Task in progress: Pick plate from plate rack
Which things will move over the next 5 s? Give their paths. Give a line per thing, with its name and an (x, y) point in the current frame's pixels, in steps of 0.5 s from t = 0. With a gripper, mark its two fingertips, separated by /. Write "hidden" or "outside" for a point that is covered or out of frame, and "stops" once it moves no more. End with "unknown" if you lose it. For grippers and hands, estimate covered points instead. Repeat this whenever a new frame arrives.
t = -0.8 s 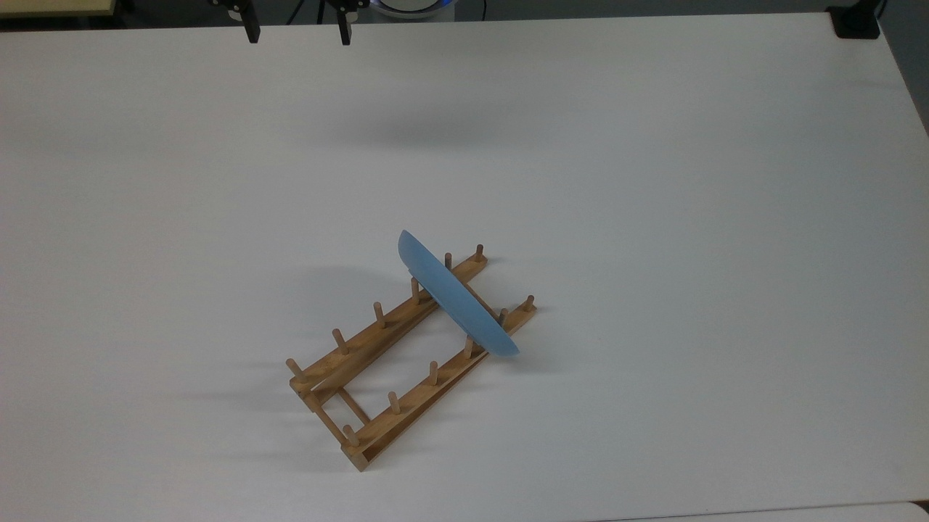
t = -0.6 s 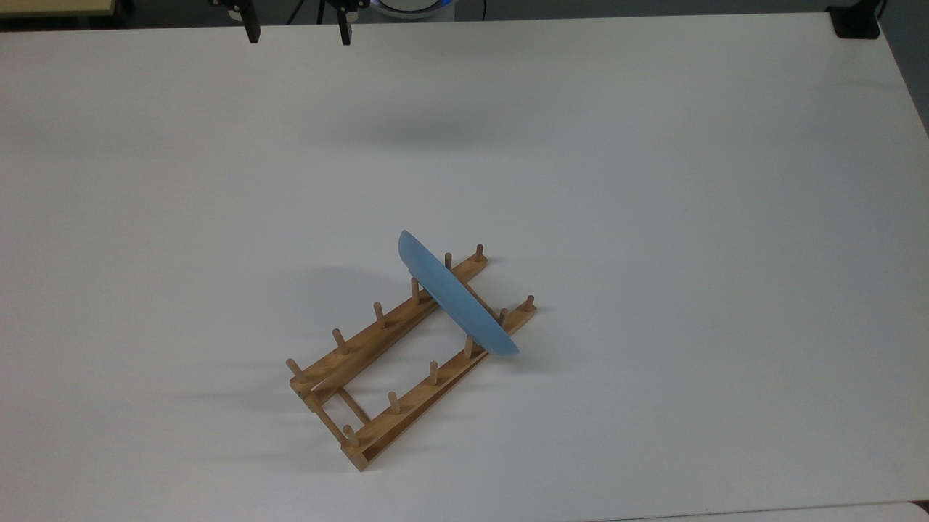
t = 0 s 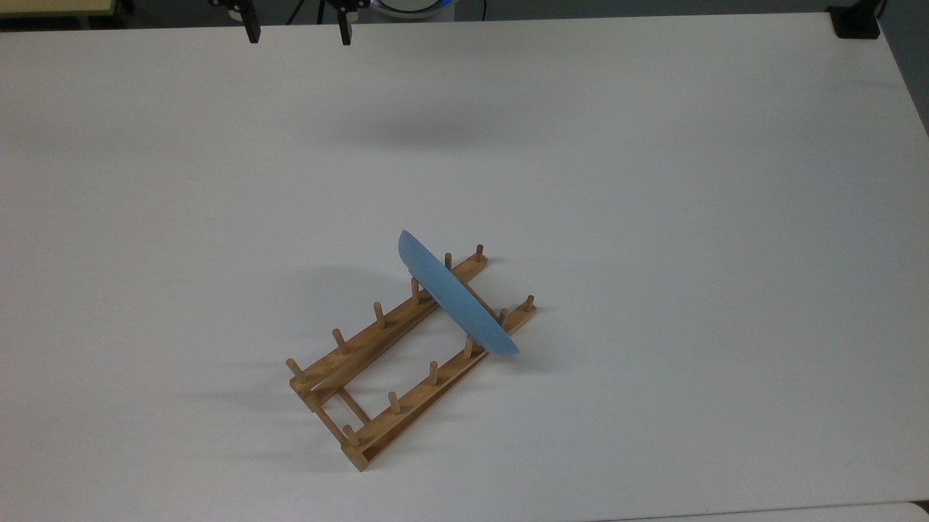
blue plate: (457, 294) (457, 294) (457, 294) (457, 294) (457, 294) (457, 294) (461, 305) (472, 322) (475, 260) (438, 146) (396, 119)
wooden plate rack: (412, 355) (412, 355) (412, 355) (412, 355) (412, 355) (412, 355) (417, 364) (429, 380) stops
gripper: (261, 40)/(345, 43) (261, 41)/(345, 42) (260, 50)/(344, 37) (274, 118)/(365, 119) (354, 208)/(437, 225) (386, 251)/(452, 271) (409, 264)/(429, 270) (415, 263)/(422, 266) (404, 224)/(408, 225) (361, 121)/(365, 121) (314, 124)/(318, 123)

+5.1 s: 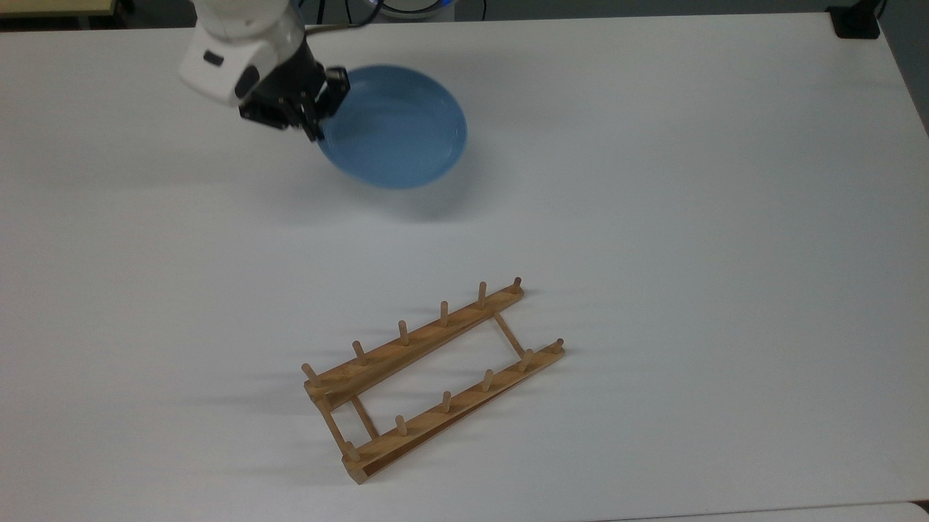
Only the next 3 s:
blue plate: (390, 126) (395, 171) (395, 180) stops
gripper: (316, 141)/(319, 141) (325, 184)/(328, 183) (323, 195)/(335, 192) (272, 170)/(337, 158) (286, 78)/(362, 84) (302, 63)/(379, 71) (270, 50)/(352, 57)

